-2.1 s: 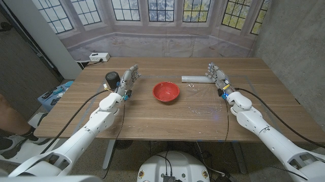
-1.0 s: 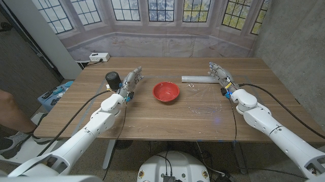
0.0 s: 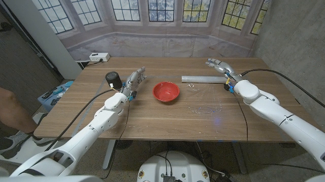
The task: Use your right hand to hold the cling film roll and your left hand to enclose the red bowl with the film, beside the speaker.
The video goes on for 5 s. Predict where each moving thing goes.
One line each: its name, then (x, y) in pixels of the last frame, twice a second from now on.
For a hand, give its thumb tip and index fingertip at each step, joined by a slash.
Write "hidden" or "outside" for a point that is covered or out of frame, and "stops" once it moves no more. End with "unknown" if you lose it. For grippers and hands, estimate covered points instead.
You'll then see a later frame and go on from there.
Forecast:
left robot hand: (146, 76)/(144, 67) (147, 77)/(145, 68) (147, 75)/(146, 65) (148, 73)/(146, 63) (149, 72)/(148, 62) (151, 72)/(149, 63) (152, 72)/(151, 63) (154, 73)/(153, 64) (155, 73)/(154, 65) stops
right robot hand: (208, 66)/(206, 63) (204, 65)/(207, 60) (204, 69)/(206, 61) (205, 72)/(205, 61) (207, 76)/(205, 63) (209, 80)/(206, 67) (211, 81)/(207, 69) (212, 81)/(208, 72) (212, 82)/(208, 73) stops

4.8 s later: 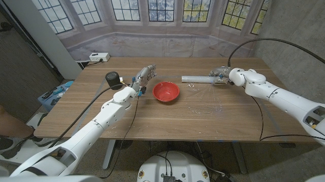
cling film roll: (205, 79) (205, 79) (205, 79) (205, 79) (204, 79) (203, 80) (202, 79) (202, 77) (201, 75) (201, 73) (201, 70)
right robot hand: (212, 83)/(209, 75) (212, 82)/(209, 74) (212, 82)/(208, 74) (211, 82)/(208, 74) (211, 83)/(208, 74) (210, 85)/(208, 76) (209, 84)/(207, 74) (208, 82)/(206, 72) (207, 80)/(206, 70) (207, 78)/(206, 69) (206, 77)/(206, 67)

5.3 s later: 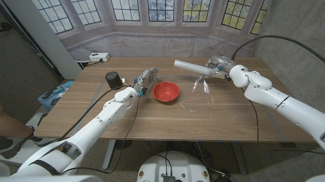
cling film roll: (200, 69) (200, 67) (200, 66) (201, 65) (201, 63) (202, 59) (203, 55) (203, 50) (204, 46) (203, 42) (201, 40)
left robot hand: (158, 77)/(158, 68) (158, 77)/(158, 68) (158, 77)/(158, 68) (159, 77)/(159, 68) (160, 77)/(160, 68) (162, 77)/(162, 69) (163, 78)/(164, 70) (165, 80)/(166, 71) (166, 81)/(168, 73) (165, 82)/(168, 74) (163, 82)/(165, 73)
right robot hand: (206, 76)/(206, 66) (205, 75)/(206, 65) (206, 73)/(206, 63) (206, 73)/(208, 62) (207, 71)/(210, 60) (208, 68)/(211, 57) (209, 65)/(212, 53) (209, 61)/(212, 49) (209, 57)/(213, 46) (208, 54)/(213, 43) (207, 52)/(211, 41)

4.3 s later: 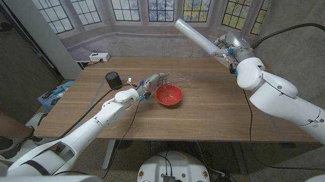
cling film roll: (204, 43) (202, 41) (200, 39) (198, 37) (196, 36) (194, 35) (191, 37) (189, 40) (185, 43) (180, 45) (176, 47)
left robot hand: (167, 82)/(169, 74) (164, 82)/(166, 73) (161, 82)/(163, 73) (159, 82)/(159, 72) (156, 81)/(155, 73) (154, 81)/(151, 73) (152, 80)/(149, 72) (151, 79)/(147, 71) (151, 79)/(146, 70) (153, 79)/(150, 70) (153, 80)/(154, 77)
right robot hand: (209, 55)/(214, 43) (207, 53)/(212, 41) (205, 51)/(210, 39) (203, 50)/(208, 38) (200, 49)/(206, 37) (198, 49)/(204, 36) (195, 51)/(202, 37) (192, 54)/(199, 40) (189, 56)/(195, 42) (185, 59)/(192, 44) (180, 60)/(187, 45)

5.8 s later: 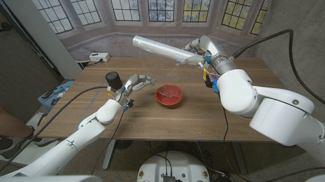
cling film roll: (170, 52) (165, 51) (160, 51) (155, 56) (157, 59) (163, 63) (168, 66) (169, 68) (169, 70) (172, 71) (174, 73)
left robot hand: (154, 82)/(155, 80) (155, 83)/(156, 82) (155, 85)/(155, 84) (154, 88)/(155, 88) (153, 92)/(154, 93) (152, 96)/(153, 98) (150, 100)/(151, 102) (150, 102)/(150, 104) (149, 103)/(149, 106) stops
right robot hand: (176, 64)/(182, 50) (172, 64)/(179, 49) (167, 63)/(174, 49) (162, 68)/(170, 53) (164, 70)/(172, 57) (169, 73)/(176, 60) (173, 76)/(181, 64) (173, 78)/(181, 66) (173, 79)/(181, 68) (175, 79)/(183, 69) (177, 79)/(184, 71)

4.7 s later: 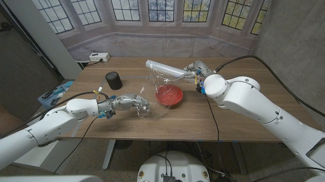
cling film roll: (173, 72) (175, 73) (177, 75) (179, 75) (181, 76) (183, 79) (183, 81) (183, 82) stops
left robot hand: (149, 104)/(149, 107) (149, 104)/(149, 108) (147, 105)/(147, 108) (148, 103)/(147, 108) (150, 102)/(149, 108) (152, 103)/(151, 109) (151, 105)/(150, 111) (152, 106)/(151, 112) (153, 106)/(153, 113) (154, 107)/(155, 114) (154, 105)/(156, 113)
right robot hand: (176, 79)/(183, 70) (178, 80)/(185, 71) (179, 81)/(186, 73) (181, 81)/(188, 74) (183, 83)/(190, 75) (184, 85)/(192, 77) (183, 87)/(191, 80) (183, 88)/(191, 80) (185, 88)/(193, 81) stops

